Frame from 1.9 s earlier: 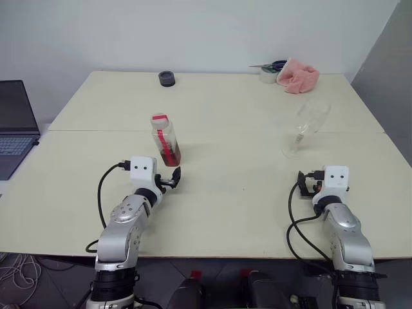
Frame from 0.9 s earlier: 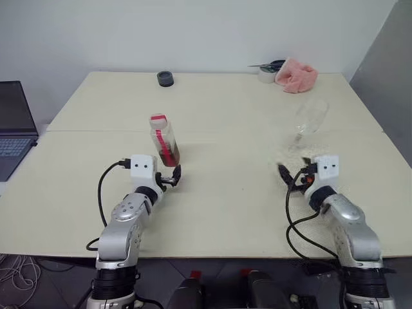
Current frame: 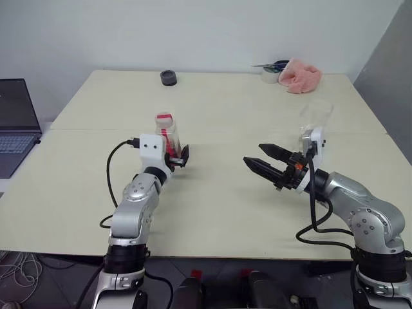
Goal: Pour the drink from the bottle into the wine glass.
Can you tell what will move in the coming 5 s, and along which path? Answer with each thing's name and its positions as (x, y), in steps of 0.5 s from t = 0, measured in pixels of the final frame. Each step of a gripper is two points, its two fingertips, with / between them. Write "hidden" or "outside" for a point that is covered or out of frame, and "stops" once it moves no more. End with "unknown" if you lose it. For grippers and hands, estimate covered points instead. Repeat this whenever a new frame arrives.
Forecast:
clear bottle with red drink: (167, 142) (170, 141) (170, 141) (170, 141) (170, 141) (171, 140) (206, 134) (239, 153) (238, 150) (237, 149) (225, 153)
white bottle cap with red stripe: (164, 119) (165, 119) (164, 119) (164, 119) (164, 120) (165, 119) (204, 109) (241, 126) (240, 124) (239, 123) (225, 123)
left gripper: (153, 142)/(188, 145) (152, 132)/(188, 134) (150, 126)/(187, 127) (152, 125)/(183, 126) (155, 125)/(180, 127) (156, 125)/(179, 126) (196, 117)/(218, 122) (239, 133)/(253, 147) (238, 130)/(251, 145) (239, 128)/(252, 142) (235, 132)/(242, 149)
right gripper: (243, 158)/(259, 145) (243, 157)/(259, 144) (244, 155)/(261, 142) (245, 153)/(262, 140) (246, 152)/(263, 139) (245, 151)/(264, 138) (241, 132)/(263, 119) (225, 124)/(247, 109) (225, 125)/(242, 112) (229, 121)/(241, 112) (217, 122)/(221, 111)

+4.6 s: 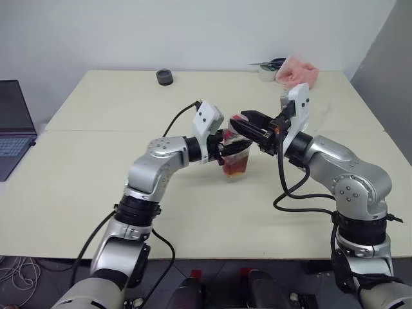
clear bottle with red drink: (236, 149) (223, 154) (224, 154) (224, 151) (223, 151) (221, 151) (222, 149) (224, 145) stops
white bottle cap with red stripe: (239, 122) (221, 123) (224, 126) (225, 124) (223, 122) (221, 121) (221, 118) (223, 115) (225, 112) stops
left gripper: (239, 128)/(252, 142) (234, 133)/(239, 151) (234, 135)/(241, 152) (233, 132)/(240, 149) (234, 132)/(239, 150) (235, 132)/(238, 151) (234, 130)/(238, 150) (233, 126)/(240, 144) (232, 123)/(242, 138) (232, 122)/(243, 137) (235, 123)/(243, 140)
right gripper: (230, 120)/(241, 112) (214, 122)/(216, 111) (221, 132)/(231, 111) (217, 134)/(230, 110) (215, 130)/(224, 109) (212, 126)/(217, 109) (211, 123)/(215, 105) (210, 121)/(222, 100) (210, 118)/(229, 95) (214, 116)/(227, 100) (214, 116)/(222, 100)

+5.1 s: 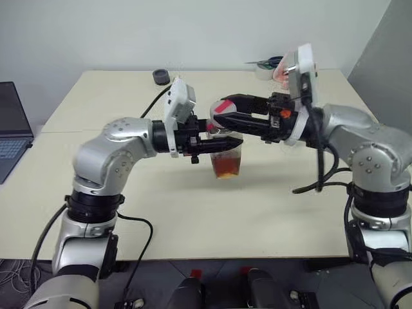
white bottle cap with red stripe: (223, 110) (233, 108) (225, 109) (228, 110) (229, 110) (229, 110) (227, 110) (227, 110) stops
left gripper: (236, 123)/(243, 141) (247, 125)/(252, 147) (237, 122)/(244, 139) (239, 123)/(247, 140) (240, 122)/(248, 139) (239, 122)/(247, 138) (238, 121)/(246, 138) (239, 122)/(247, 138) (239, 122)/(247, 140) stops
right gripper: (214, 117)/(221, 100) (215, 128)/(219, 93) (223, 122)/(236, 92) (212, 120)/(229, 91) (217, 118)/(235, 90) (227, 120)/(243, 93) (239, 114)/(256, 89) (243, 118)/(260, 95) (227, 118)/(241, 94) (221, 122)/(232, 100) (222, 115)/(230, 101)

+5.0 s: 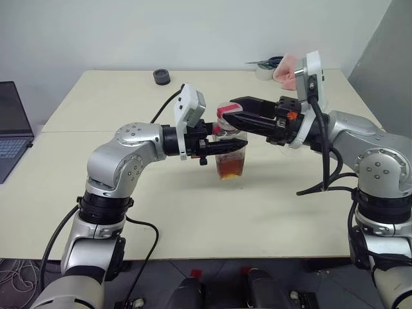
clear bottle with red drink: (230, 144) (232, 147) (233, 149) (234, 151) (234, 151) (232, 149) (205, 129) (161, 115) (154, 127) stops
white bottle cap with red stripe: (230, 111) (265, 133) (309, 167) (338, 186) (339, 187) (339, 187) (339, 187) (339, 187) (339, 187) (339, 187) hidden
left gripper: (241, 125)/(248, 142) (242, 128)/(249, 145) (243, 130)/(251, 148) (245, 131)/(252, 150) (244, 131)/(252, 149) (243, 130)/(250, 148) (203, 111)/(220, 123) (147, 101)/(170, 102) (139, 113)/(163, 114) (138, 117)/(170, 119) (157, 131)/(184, 140)
right gripper: (222, 115)/(230, 101) (257, 135)/(268, 127) (301, 166)/(314, 165) (328, 184)/(346, 188) (324, 182)/(356, 189) (303, 151)/(333, 145) (262, 151)/(279, 131) (251, 141)/(269, 120) (249, 135)/(267, 114) (253, 136)/(271, 117) (267, 148)/(290, 134)

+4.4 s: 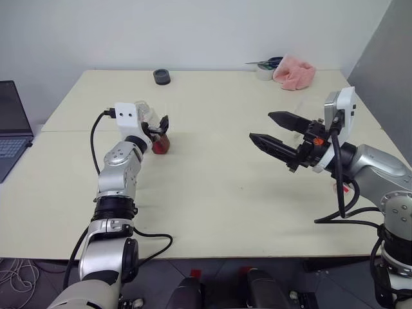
clear bottle with red drink: (152, 128) (152, 128) (152, 129) (152, 129) (152, 129) (152, 129) (152, 129) (140, 131) (148, 129) stops
white bottle cap with red stripe: (339, 187) hidden hidden hidden hidden hidden (339, 187) (330, 181) (336, 185) (335, 185) hidden
clear wine glass: (300, 125) (300, 125) (300, 125) (300, 125) (300, 125) (300, 125) (300, 125) (274, 114) (238, 122) (228, 126) (228, 127)
left gripper: (134, 114)/(167, 115) (153, 128)/(181, 136) (173, 143)/(195, 157) (189, 139)/(208, 158) (203, 136)/(221, 155) (205, 135)/(223, 154) (205, 134)/(225, 153) (186, 159)/(206, 175) (161, 175)/(187, 186) (153, 180)/(181, 190) (144, 172)/(174, 180)
right gripper: (250, 134)/(268, 114) (264, 146)/(286, 131) (278, 157)/(304, 147) (290, 155)/(319, 150) (285, 144)/(314, 141) (281, 137)/(308, 136) (286, 133)/(296, 132) (262, 124)/(271, 122) (232, 132)/(240, 130) (217, 139)/(235, 132) (219, 149)/(242, 136)

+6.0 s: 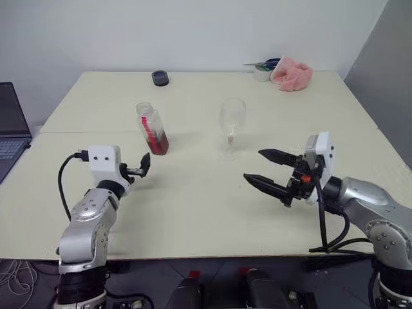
clear bottle with red drink: (153, 129) (153, 129) (153, 129) (153, 129) (154, 128) (162, 121) (185, 91) (199, 85) (206, 84) stops
left gripper: (112, 151)/(149, 153) (124, 134)/(158, 137) (128, 131)/(161, 135) (137, 127)/(166, 131) (144, 127)/(168, 131) (151, 118)/(170, 123) (175, 85)/(193, 97) (189, 74)/(206, 92) (198, 68)/(208, 90) (199, 68)/(206, 90) (200, 68)/(204, 91)
right gripper: (243, 174)/(258, 151) (241, 166)/(258, 144) (242, 163)/(260, 143) (245, 160)/(263, 141) (247, 154)/(267, 137) (246, 147)/(268, 130) (244, 135)/(269, 120) (244, 127)/(270, 114) (243, 126)/(269, 112) (245, 124)/(271, 111) (247, 122)/(273, 109)

